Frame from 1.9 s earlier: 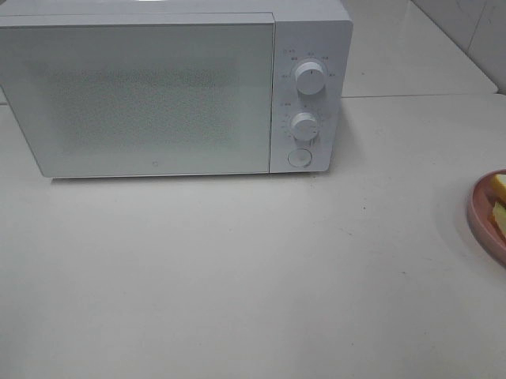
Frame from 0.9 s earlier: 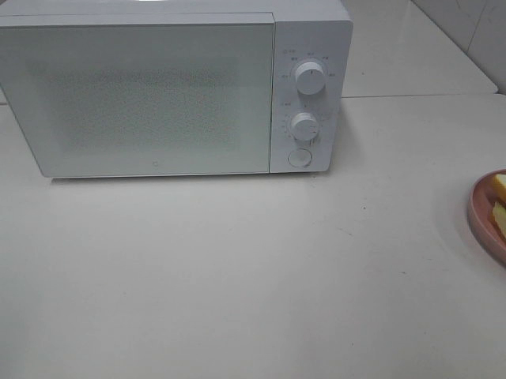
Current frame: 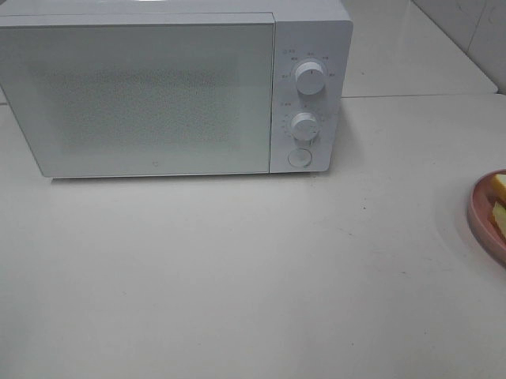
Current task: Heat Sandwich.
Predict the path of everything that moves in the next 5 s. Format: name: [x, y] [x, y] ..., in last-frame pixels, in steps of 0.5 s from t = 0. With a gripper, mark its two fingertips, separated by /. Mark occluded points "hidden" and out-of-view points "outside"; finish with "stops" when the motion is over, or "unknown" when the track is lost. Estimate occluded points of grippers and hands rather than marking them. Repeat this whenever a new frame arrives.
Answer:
black robot gripper: outside outside outside outside outside [492, 145]/[498, 148] [468, 152]/[474, 154] [428, 164]/[433, 164] [387, 175]/[392, 174] [339, 170]/[344, 169] [306, 165]/[311, 164]

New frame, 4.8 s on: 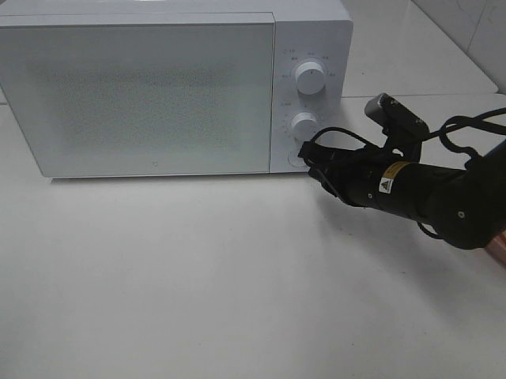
white microwave door: [147, 98] [147, 98] [147, 98] [147, 98] [147, 98] [147, 98] [143, 110] [104, 152] [52, 194] [38, 207] [38, 207]
black robot gripper: [310, 167]/[315, 166] [301, 162]/[305, 161] [298, 160]/[302, 159] [296, 160]/[300, 159] [297, 159]/[301, 158] [297, 158]/[301, 158] [297, 158]/[301, 157] [297, 158]/[301, 157] [297, 158]/[301, 157] [297, 159]/[301, 158] [307, 162]/[311, 161]

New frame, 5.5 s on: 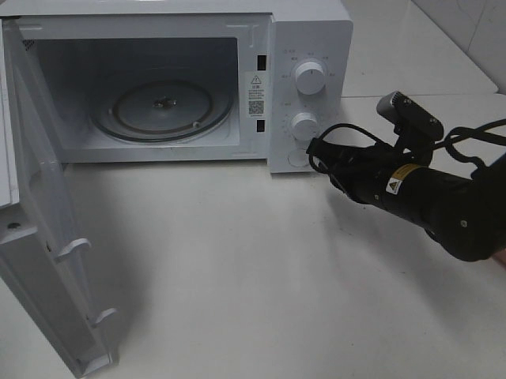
black robot gripper: [330, 169]/[334, 167] [357, 185]/[364, 183] [368, 170]/[385, 170] [383, 133]/[426, 126] [450, 136]/[504, 122] [458, 187]/[504, 175] [457, 215]/[504, 198] [451, 233]/[504, 215] [461, 239]/[500, 222] [472, 244]/[496, 230] [474, 246]/[490, 234]

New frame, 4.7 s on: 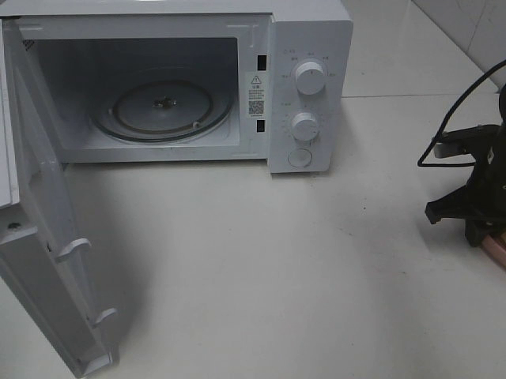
pink plate with sandwich: [503, 216] [503, 217] [504, 218] hidden hidden hidden [504, 178] [483, 187] [425, 187] [354, 186] [306, 192]
black robot gripper: [474, 246]/[494, 232] [477, 246]/[491, 234] [490, 243]/[502, 232] [499, 236]/[504, 225] [503, 216]/[504, 205] [504, 199]/[504, 187] [504, 199]/[504, 181] [486, 199]/[489, 175] [442, 187]/[444, 161] [386, 175]/[381, 149] [344, 179]/[337, 154]

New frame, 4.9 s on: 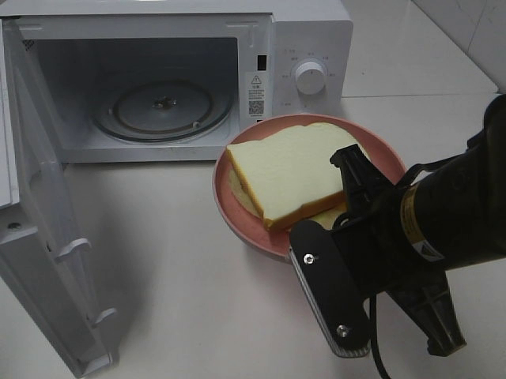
pink plate with sandwich: [310, 188] [289, 208] [248, 197] [191, 166] [167, 144] [158, 122] [160, 101] [162, 90] [163, 87] [167, 88] [169, 91]
black robot gripper: [348, 174]/[342, 150] [327, 195]/[319, 170] [278, 179]/[270, 155] [213, 146]/[207, 123] [181, 124]/[175, 102] [167, 101]/[160, 80] [168, 81]/[162, 60] [171, 74]/[166, 54] [172, 73]/[168, 54] [175, 77]/[172, 56] [176, 87]/[174, 61]

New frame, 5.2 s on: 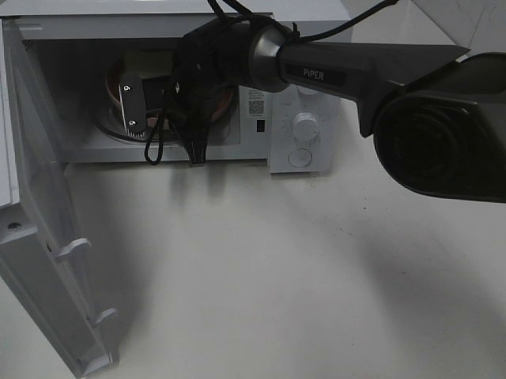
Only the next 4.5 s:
black robot gripper: [177, 91]/[176, 63] [180, 111]/[179, 67] [182, 119]/[181, 74] [186, 143]/[186, 94] [201, 169]/[204, 119] [231, 196]/[238, 152] [288, 198]/[306, 171] [405, 190]/[448, 171] outside outside

